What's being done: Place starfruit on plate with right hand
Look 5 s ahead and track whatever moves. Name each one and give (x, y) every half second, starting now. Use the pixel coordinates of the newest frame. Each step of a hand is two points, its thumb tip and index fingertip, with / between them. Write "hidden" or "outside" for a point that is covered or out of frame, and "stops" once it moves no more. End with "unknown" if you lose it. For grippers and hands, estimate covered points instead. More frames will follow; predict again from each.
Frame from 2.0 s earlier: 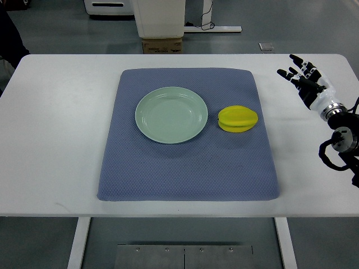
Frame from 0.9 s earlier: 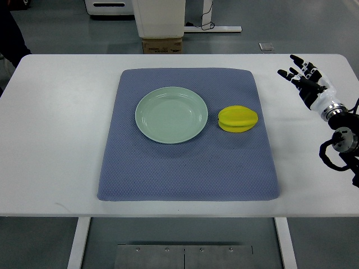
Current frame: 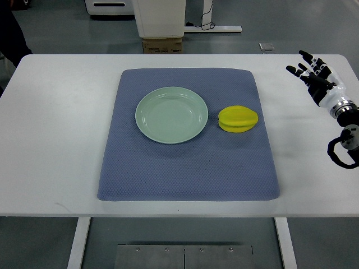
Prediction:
black and white robot hand: (287, 67)/(300, 52) (296, 60)/(311, 45) (303, 58)/(318, 44) (306, 63)/(321, 48) (308, 68)/(324, 54) (309, 73)/(324, 60) (307, 77)/(321, 65) (310, 66)/(325, 51) (277, 69)/(289, 47) (246, 109)/(248, 77) (240, 126)/(239, 94)

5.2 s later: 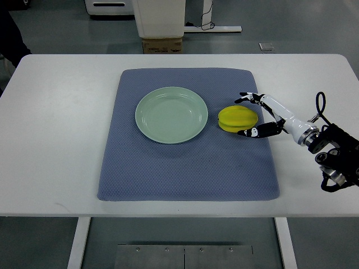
yellow starfruit: (238, 119) (237, 119) (234, 124) (232, 123) (243, 104) (268, 67) (245, 59) (213, 65) (188, 79) (166, 92) (168, 98)
black and white robot hand: (238, 133)/(235, 102) (234, 133)/(230, 105) (226, 133)/(223, 109) (224, 129)/(220, 107) (234, 110)/(231, 87) (258, 74)/(256, 49) (236, 66)/(233, 41) (204, 72)/(199, 46) (180, 86)/(174, 61) (158, 99)/(152, 74) (159, 105)/(154, 82)

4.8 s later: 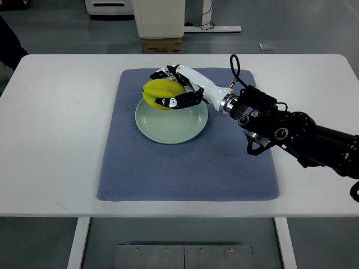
yellow starfruit: (164, 94) (174, 104) (176, 109) (177, 115) (178, 118) stops
black and white robot hand: (155, 101)/(150, 77) (165, 111)/(160, 88) (168, 116)/(163, 94) (170, 123)/(163, 95) (168, 120)/(162, 87) (180, 91)/(179, 56) (217, 74)/(222, 42) (261, 53)/(274, 29) (289, 56)/(303, 43) (298, 62)/(312, 53) (299, 68)/(312, 61)

